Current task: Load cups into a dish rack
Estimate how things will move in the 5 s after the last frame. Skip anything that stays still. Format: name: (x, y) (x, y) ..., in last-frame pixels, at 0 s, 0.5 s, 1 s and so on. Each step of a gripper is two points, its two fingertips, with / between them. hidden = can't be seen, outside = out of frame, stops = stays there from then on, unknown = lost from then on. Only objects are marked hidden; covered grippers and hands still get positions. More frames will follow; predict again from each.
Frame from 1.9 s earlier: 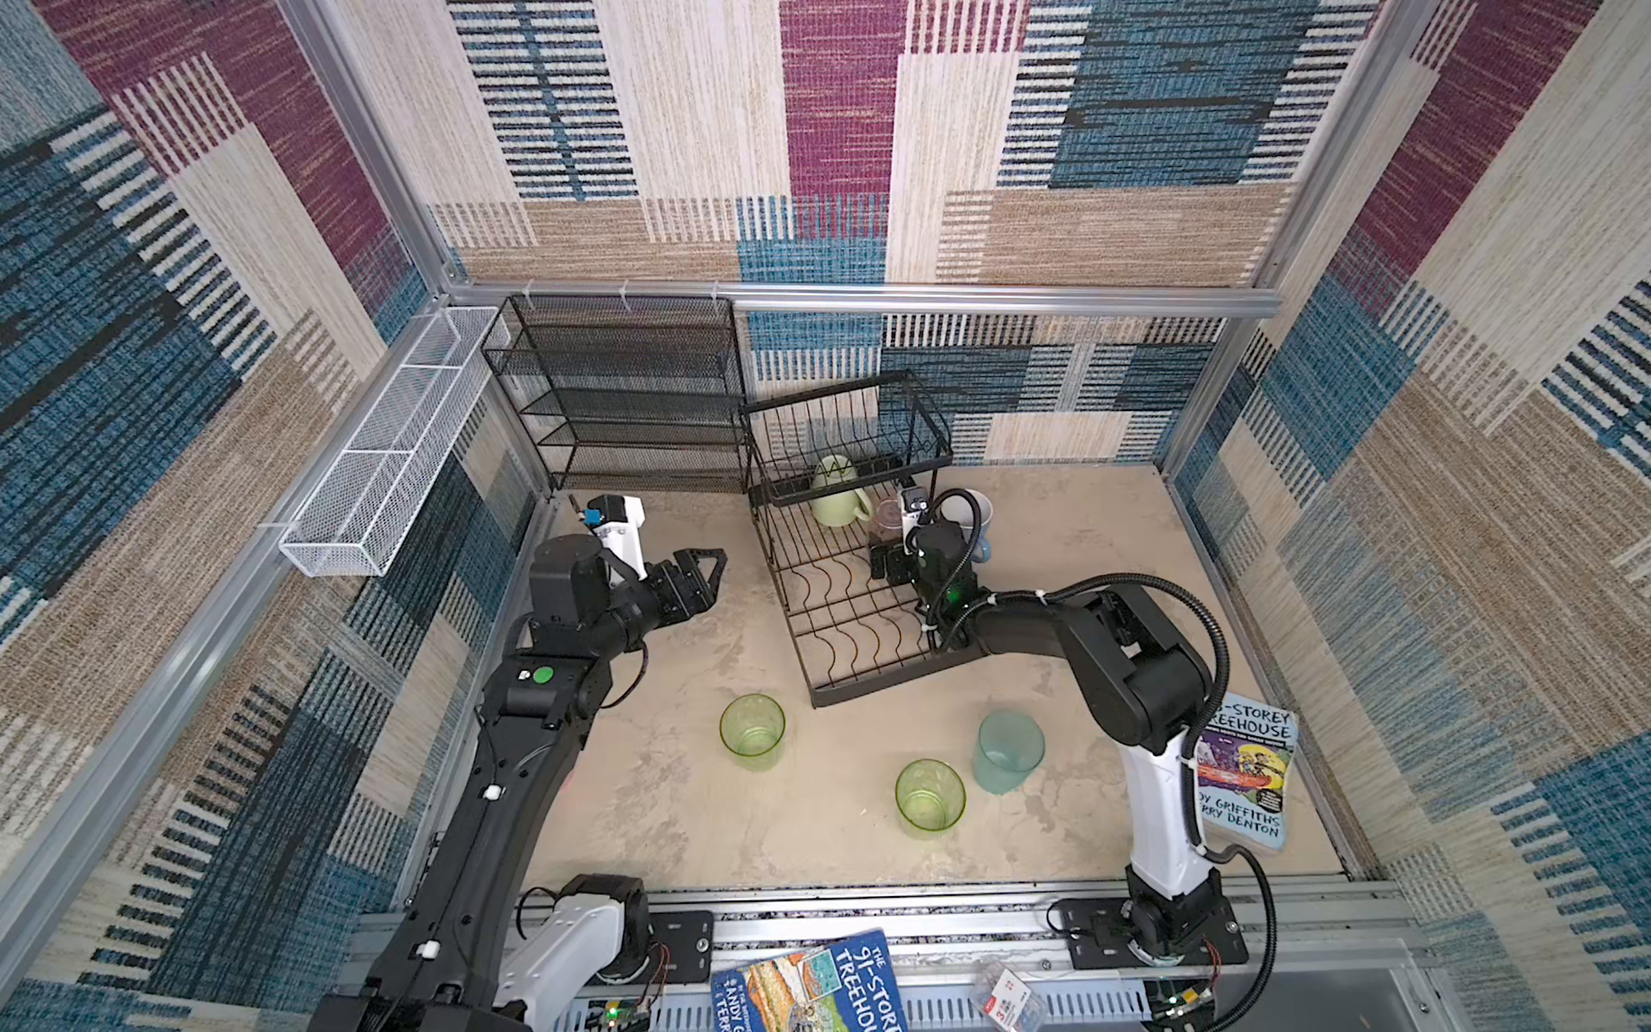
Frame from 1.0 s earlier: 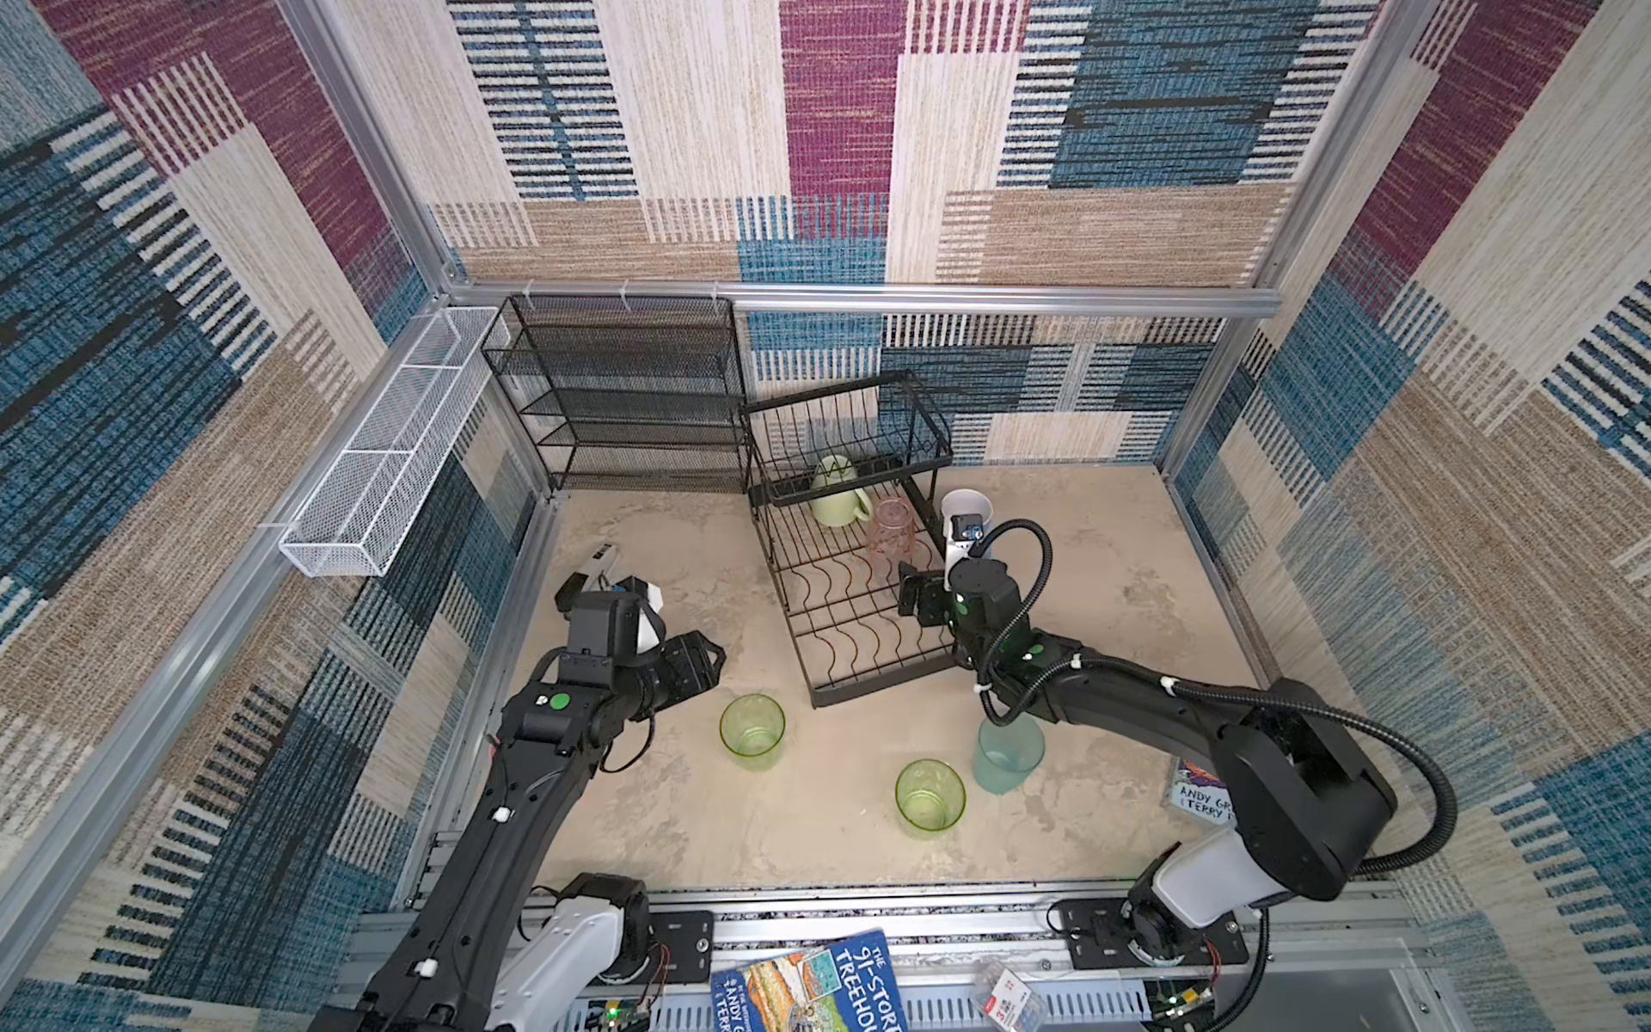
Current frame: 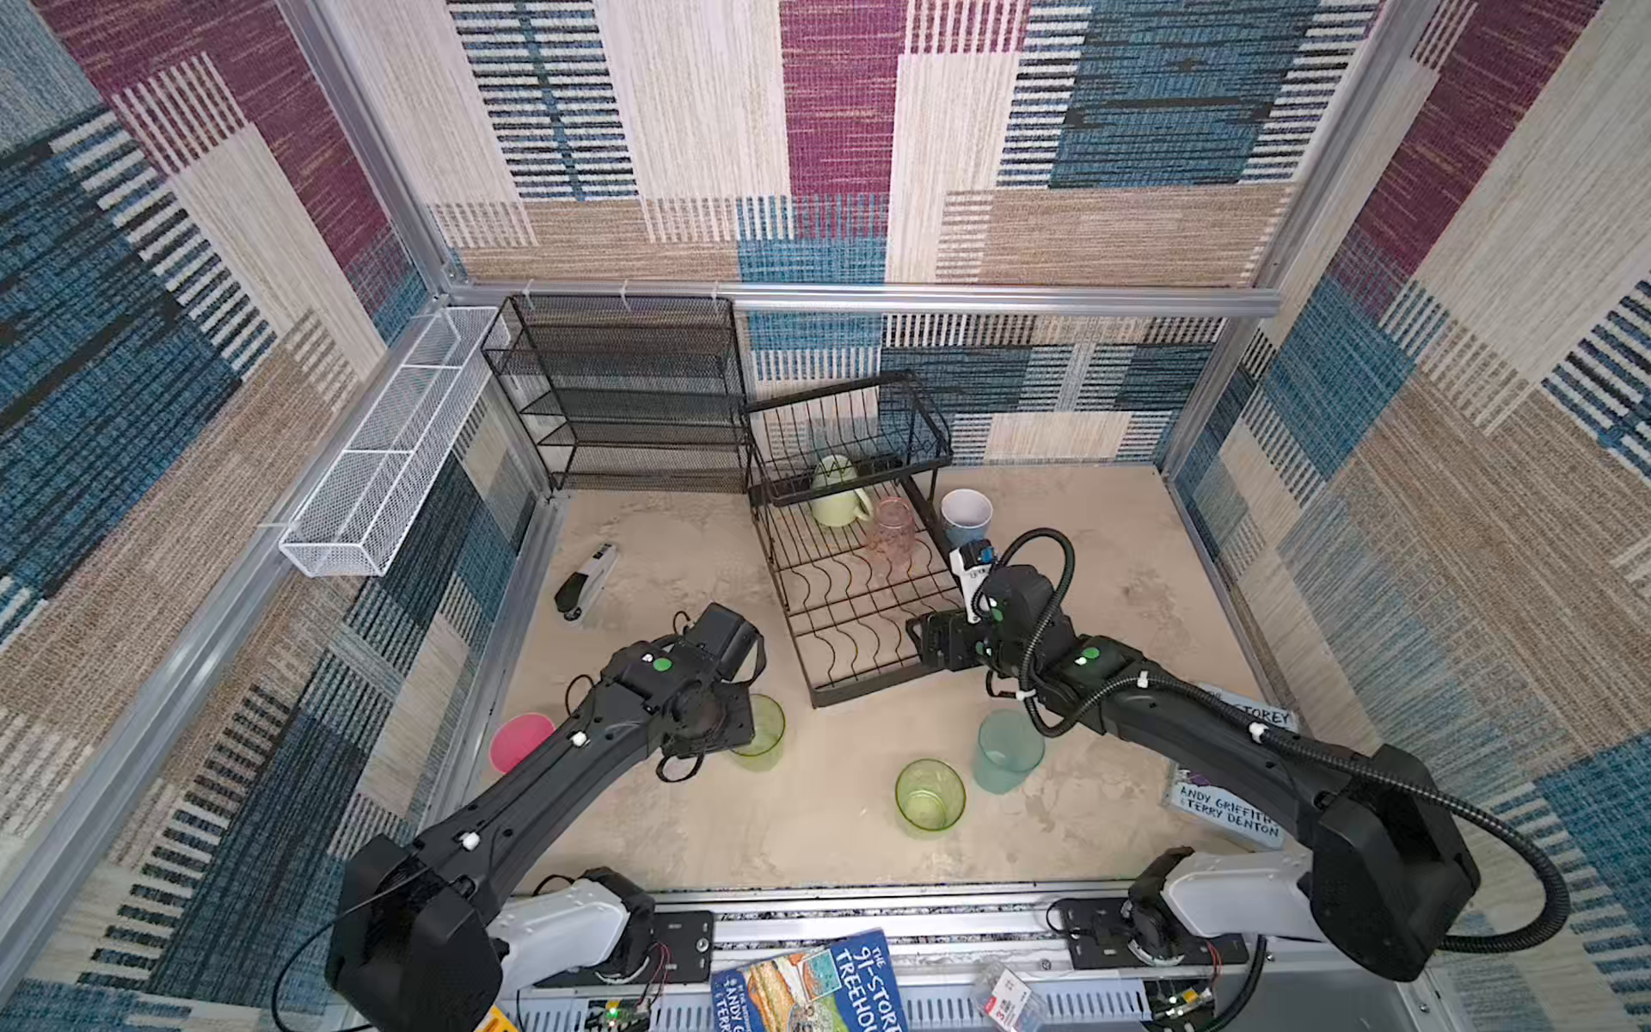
green translucent cup: (753, 730) (757, 733) (768, 712) (789, 668) (851, 586) (895, 542) (931, 536) (954, 537) (963, 541) (970, 537) (984, 529)
robot's left gripper: (709, 737)/(740, 730) (718, 745)/(738, 741) (730, 728)/(734, 727) (757, 676)/(761, 675) (826, 600)/(828, 599) (872, 559)/(873, 557) (903, 547)/(904, 546) (932, 557)/(934, 556) (945, 556)/(947, 555) (952, 552)/(955, 549) (929, 561)/(945, 547)
robot's right gripper: (907, 626)/(963, 616) (911, 631)/(965, 622) (908, 634)/(961, 626) (891, 614)/(940, 614) (925, 549)/(954, 577) (963, 508)/(962, 559) (962, 505)/(957, 561) (965, 501)/(959, 555) (973, 501)/(968, 552) (975, 508)/(971, 550) (995, 497)/(1002, 536)

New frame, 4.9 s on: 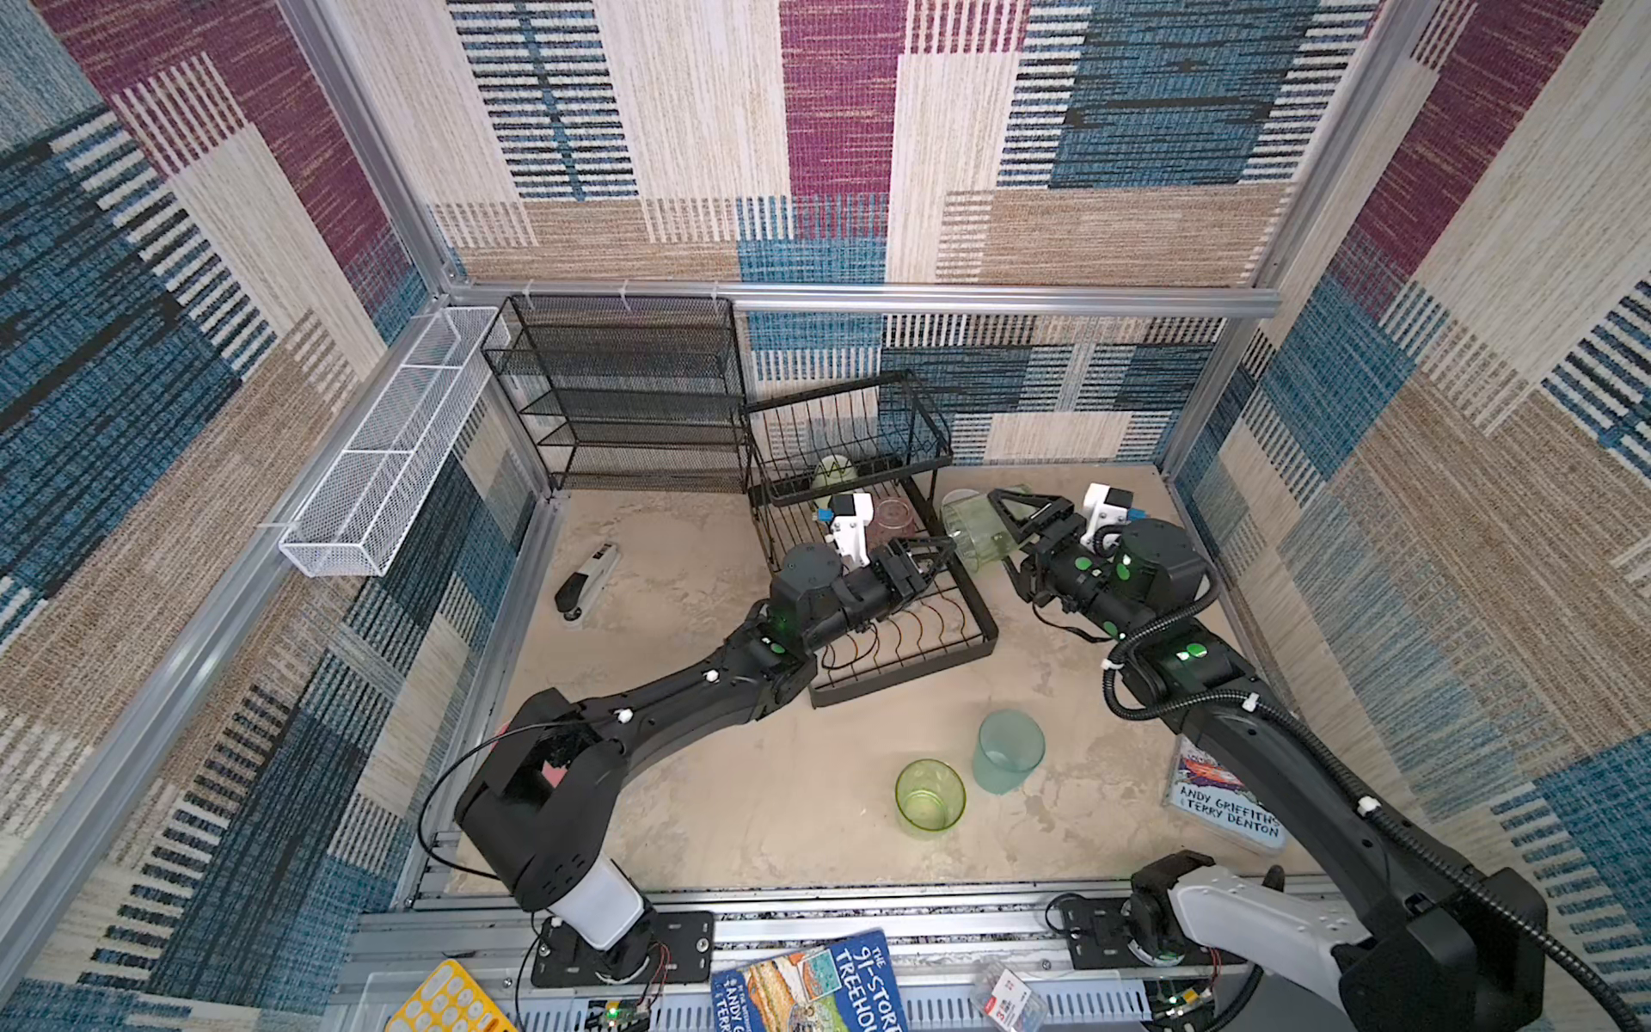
green translucent cup: (980, 526) (1001, 542) (954, 567) (930, 573) (922, 573) stops
robot's left gripper: (939, 556)/(952, 542) (843, 578)/(873, 560) (756, 571)/(811, 562) (722, 570)/(784, 577) (712, 588)/(772, 596) (705, 583)/(765, 591) (696, 582)/(759, 588) (693, 582)/(757, 588) (694, 582)/(757, 589) (700, 586)/(762, 592) (708, 590)/(768, 596)
robot's right gripper: (992, 495)/(994, 536) (985, 520)/(1013, 548) (924, 563)/(969, 572) (906, 577)/(953, 577) (902, 576)/(948, 576) (894, 567)/(942, 567) (891, 574)/(951, 571) (897, 556)/(961, 549) (980, 500)/(1040, 514) (985, 463)/(1026, 477) (977, 482)/(1014, 483)

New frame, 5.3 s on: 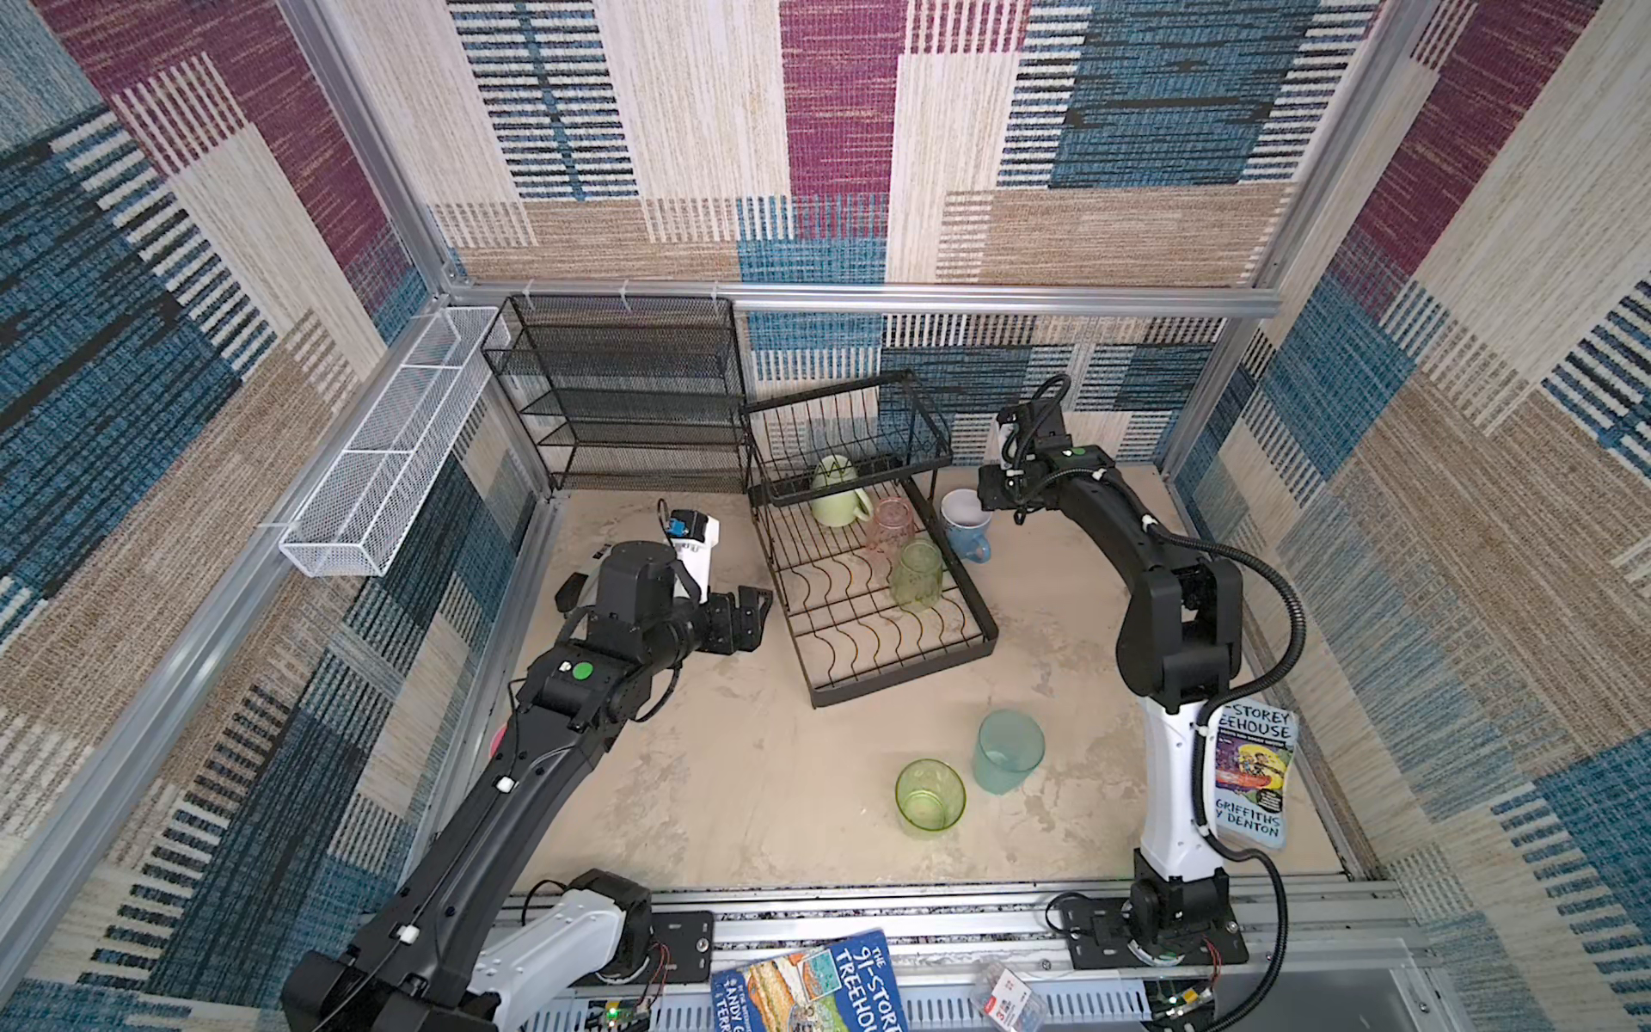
blue floral mug: (965, 521) (965, 521) (963, 519) (966, 513) (985, 501) (1024, 513) (971, 559) (953, 552) (939, 547) stops
robot's left gripper: (711, 591)/(771, 597) (711, 592)/(771, 597) (712, 592)/(771, 598) (712, 592)/(772, 598) (714, 591)/(773, 598) (723, 595)/(780, 600) (762, 611)/(808, 596) (813, 625)/(840, 595) (887, 591)/(899, 566) (916, 567)/(919, 548) (920, 566)/(920, 552)
robot's right gripper: (979, 491)/(1010, 489) (976, 498)/(998, 495) (975, 502)/(987, 501) (987, 502)/(990, 502) (1012, 486)/(1016, 486) (1053, 503)/(1057, 503) (1011, 552)/(1014, 551) (979, 554)/(982, 554) stops

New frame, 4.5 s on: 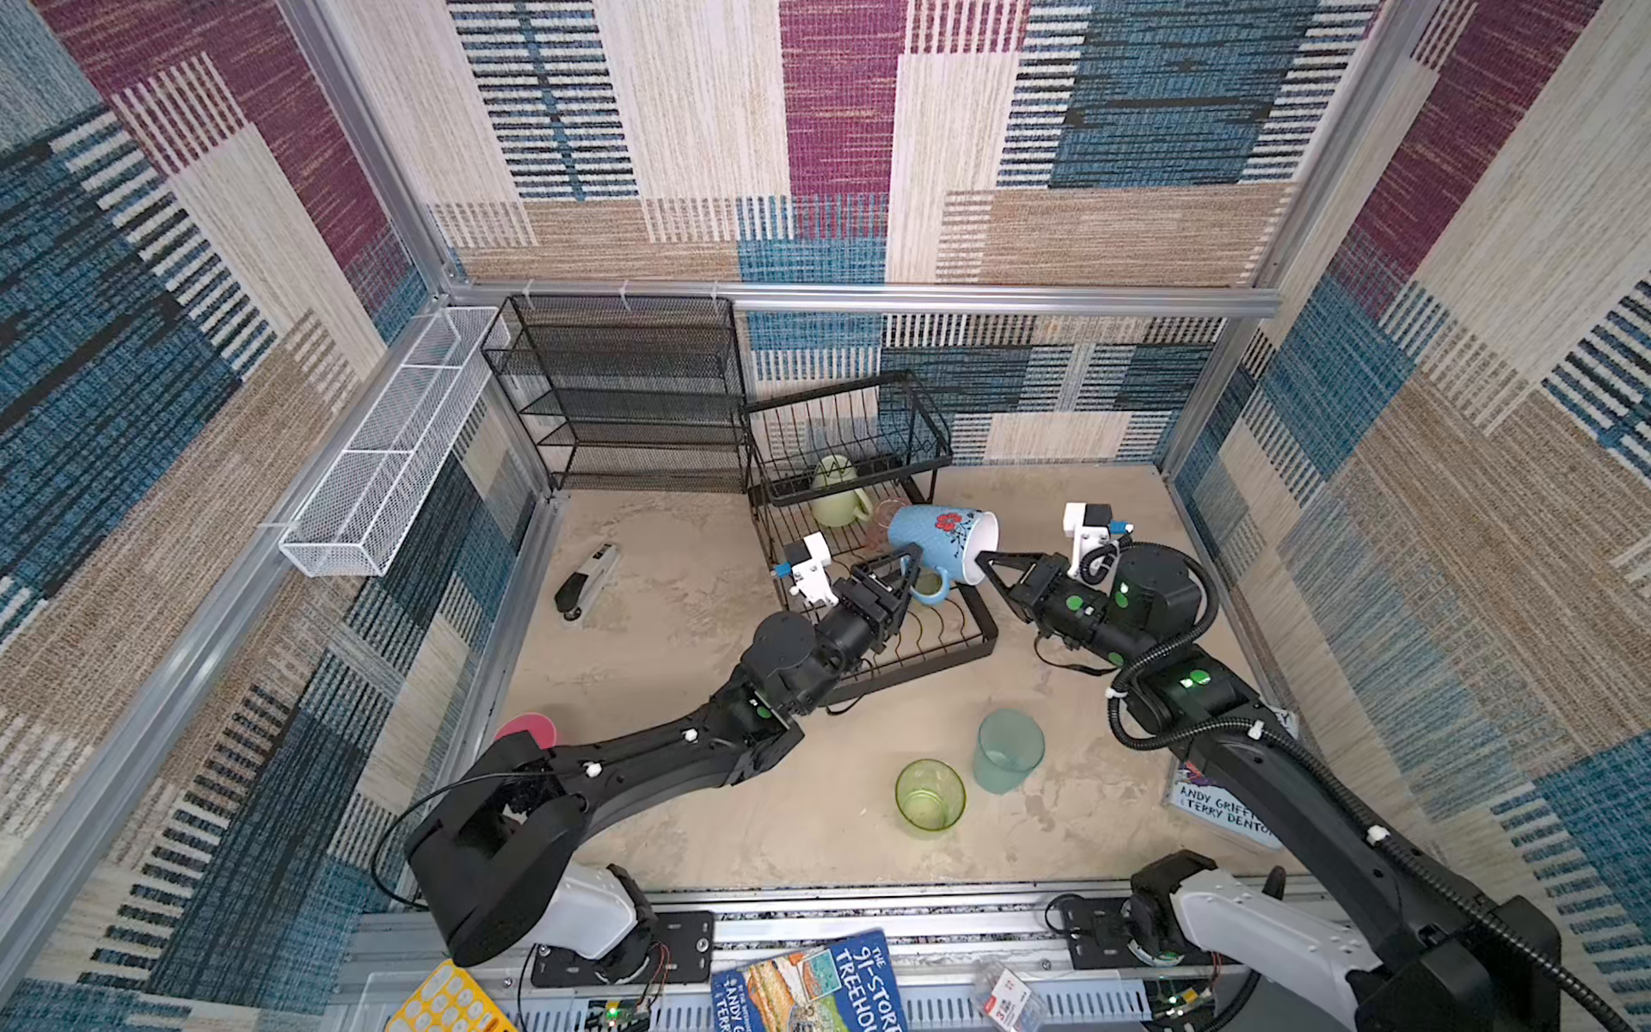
blue floral mug: (942, 544) (938, 540) (935, 534) (937, 523) (942, 512) (934, 509) (931, 508) (931, 510) (934, 512) (937, 513) (922, 521)
robot's right gripper: (978, 557)/(979, 559) (974, 552)/(975, 554) (971, 547)/(972, 549) (969, 544)/(970, 546) (970, 532)/(971, 534) (968, 526)/(969, 527) (966, 525)/(967, 526) (965, 530)/(966, 531) (966, 528)/(967, 529) (964, 524)/(966, 525) (953, 527)/(967, 536)

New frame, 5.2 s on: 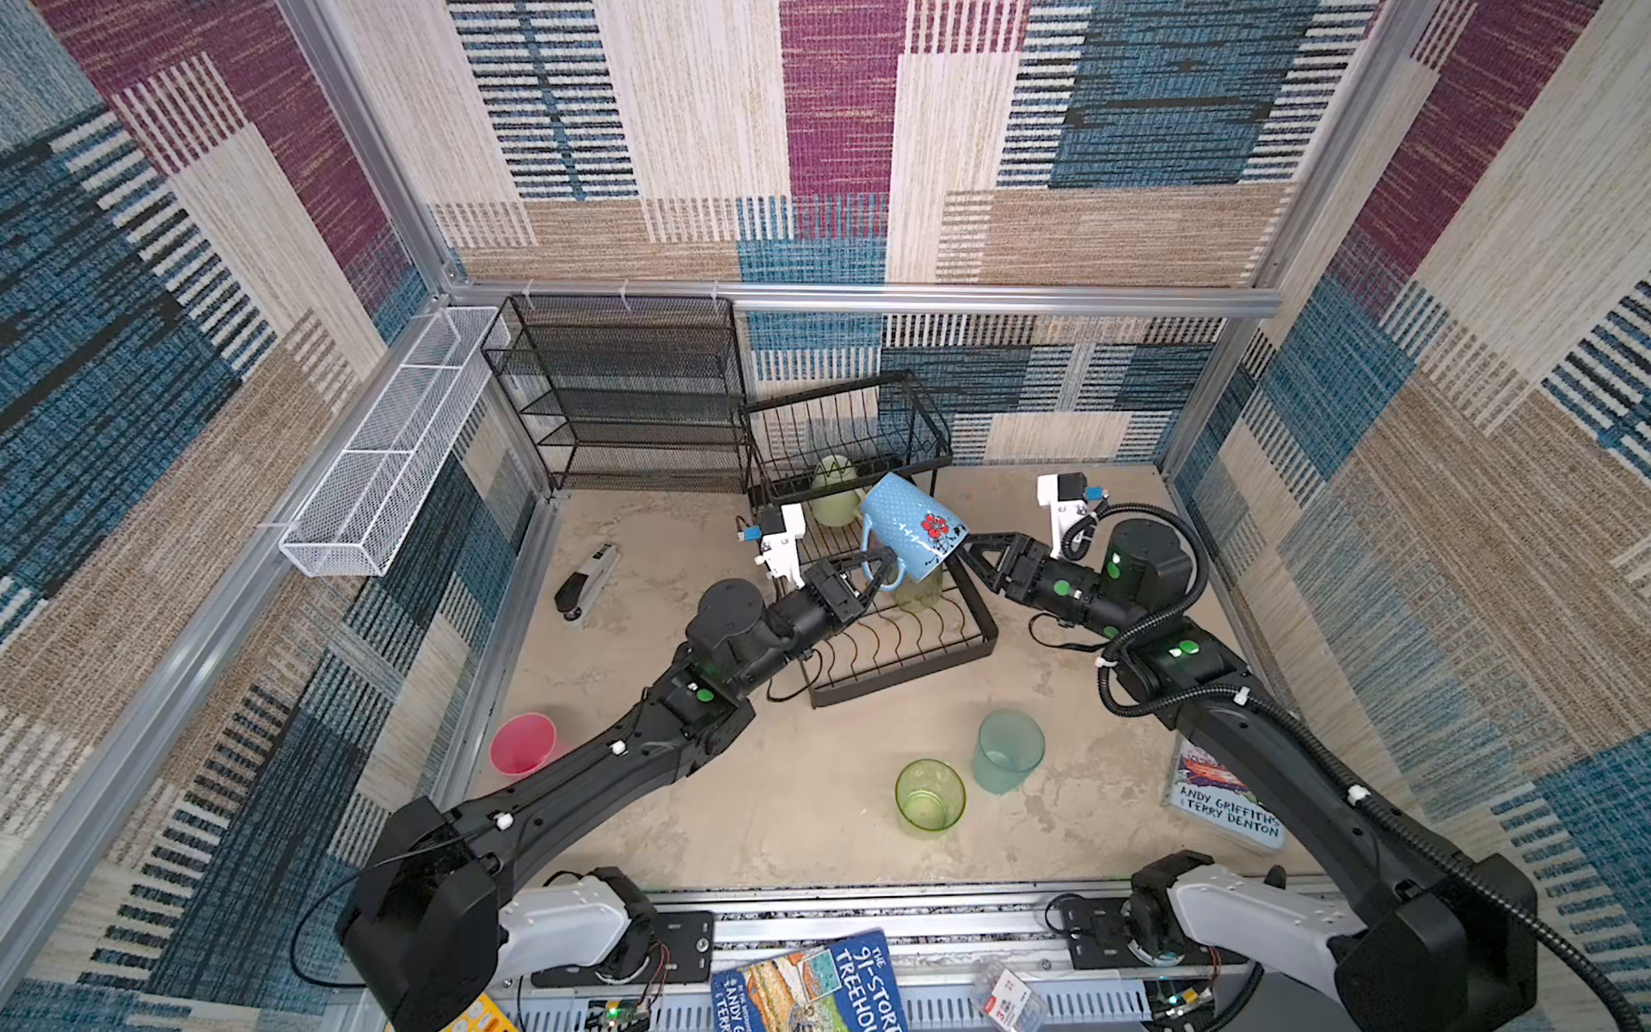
blue floral mug: (911, 526) (872, 563) (857, 591) (838, 591) (841, 563) (826, 552) (815, 547) stops
robot's left gripper: (889, 557)/(893, 553) (852, 586)/(860, 584) (838, 619)/(848, 619) (829, 615)/(840, 615) (840, 587)/(851, 586) (824, 575)/(834, 574) (813, 572)/(822, 570) (812, 558)/(821, 557) (808, 556)/(819, 553) (805, 563)/(834, 557) (811, 583)/(854, 579)
robot's right gripper: (954, 540)/(971, 548) (971, 571)/(999, 575) (986, 564)/(1015, 570) (995, 559)/(1024, 566) (1003, 559)/(1031, 567) (1004, 559)/(1033, 567) (1007, 561)/(1036, 569) (1010, 562)/(1038, 570) (1013, 563)/(1041, 571) (1016, 566)/(1044, 573) (1019, 576)/(1054, 587)

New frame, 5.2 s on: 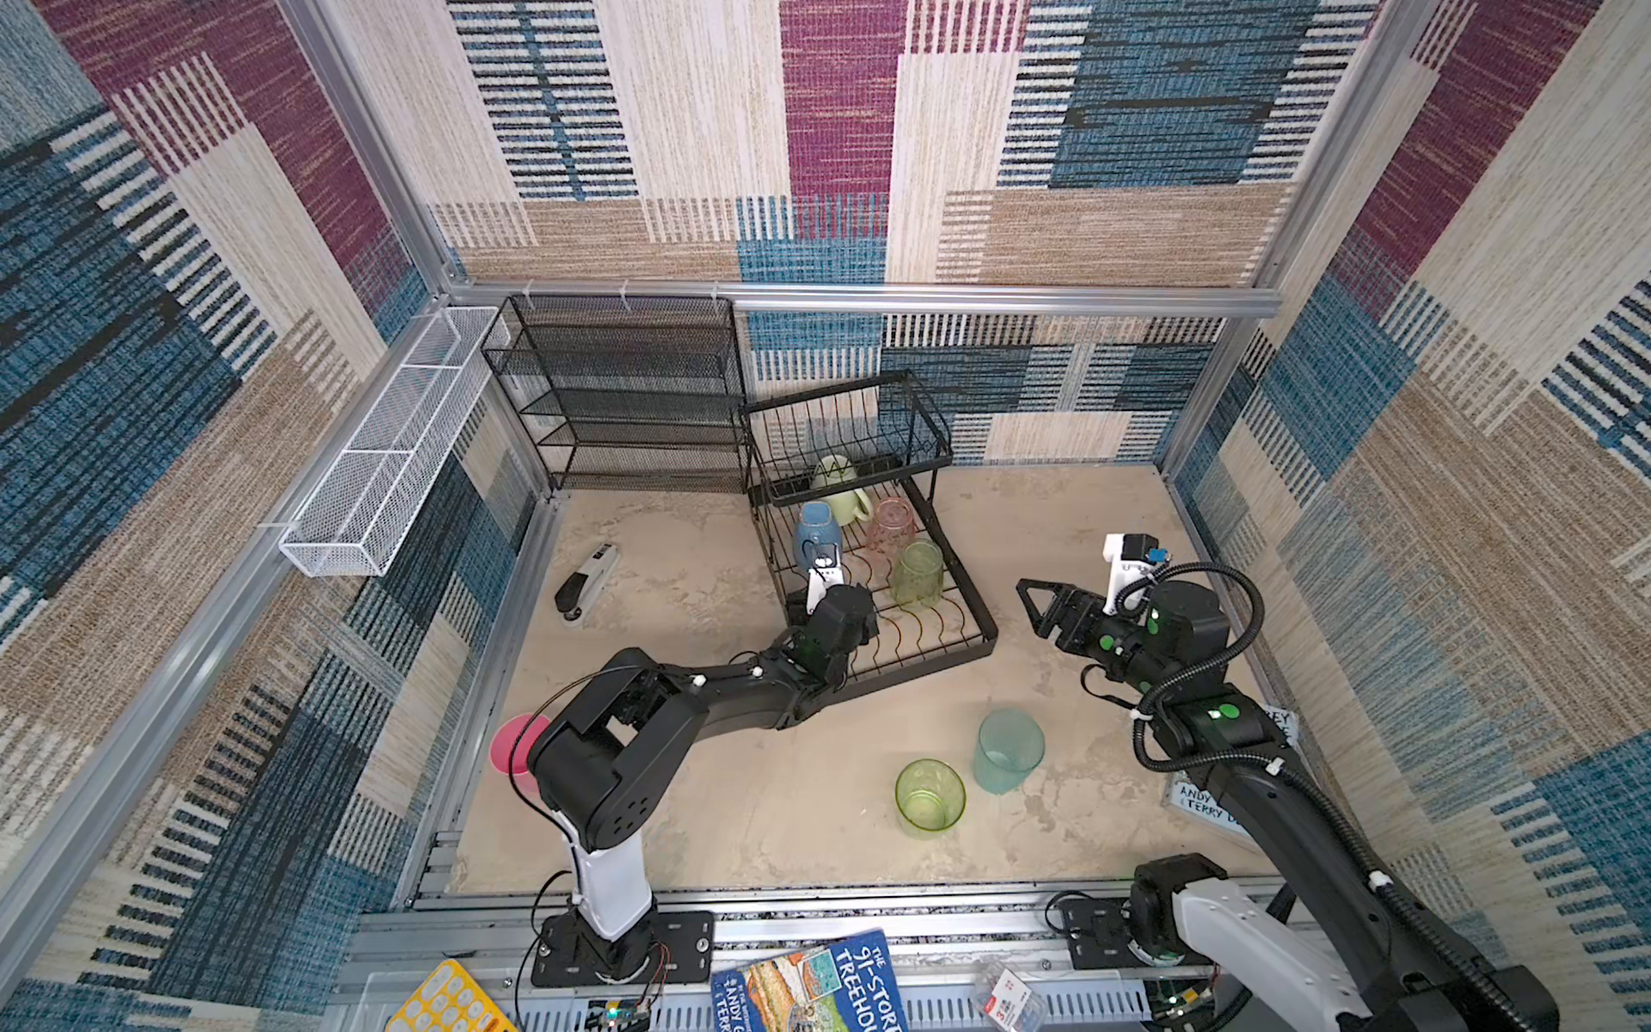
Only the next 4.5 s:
teal translucent cup: (1009, 751) (1009, 751) (1009, 751) (1009, 751) (1008, 751) (1005, 750) (1001, 748) hidden (942, 606) (917, 594)
robot's left gripper: (813, 589)/(859, 588) (822, 609)/(873, 616) (806, 637)/(859, 649) (769, 675)/(822, 687) (757, 690)/(810, 702) (756, 690)/(809, 702) (759, 691)/(813, 701) (771, 688)/(828, 692) (776, 693)/(825, 671) (816, 661)/(837, 614)
robot's right gripper: (1020, 584)/(1057, 595) (1014, 609)/(1057, 621) (991, 627)/(1038, 631) (958, 688)/(998, 684) (971, 745)/(1001, 743) (966, 752)/(988, 751) (976, 735)/(979, 735) (974, 670)/(977, 670) (923, 603)/(926, 603) (917, 594)/(919, 593)

